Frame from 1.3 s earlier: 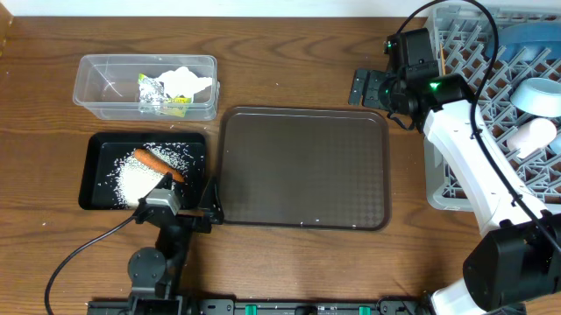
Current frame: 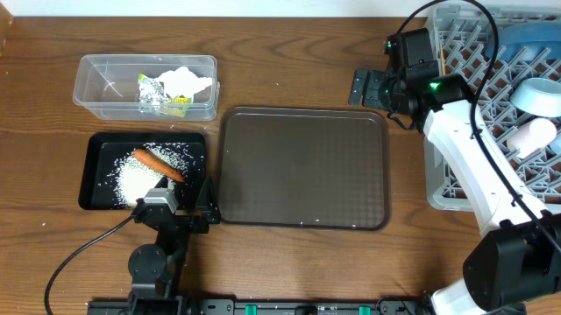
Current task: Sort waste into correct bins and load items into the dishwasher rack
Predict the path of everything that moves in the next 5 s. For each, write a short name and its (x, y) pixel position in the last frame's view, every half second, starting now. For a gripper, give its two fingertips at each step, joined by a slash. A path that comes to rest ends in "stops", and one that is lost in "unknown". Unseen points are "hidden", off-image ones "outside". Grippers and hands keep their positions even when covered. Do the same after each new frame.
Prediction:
robot's right gripper: (353, 87)/(395, 96) (348, 89)/(391, 97) (373, 67)/(422, 75) (453, 81)/(508, 92) (455, 148)/(503, 161) (434, 168)/(477, 175) (433, 167)/(480, 172) (422, 177)/(471, 179) stops

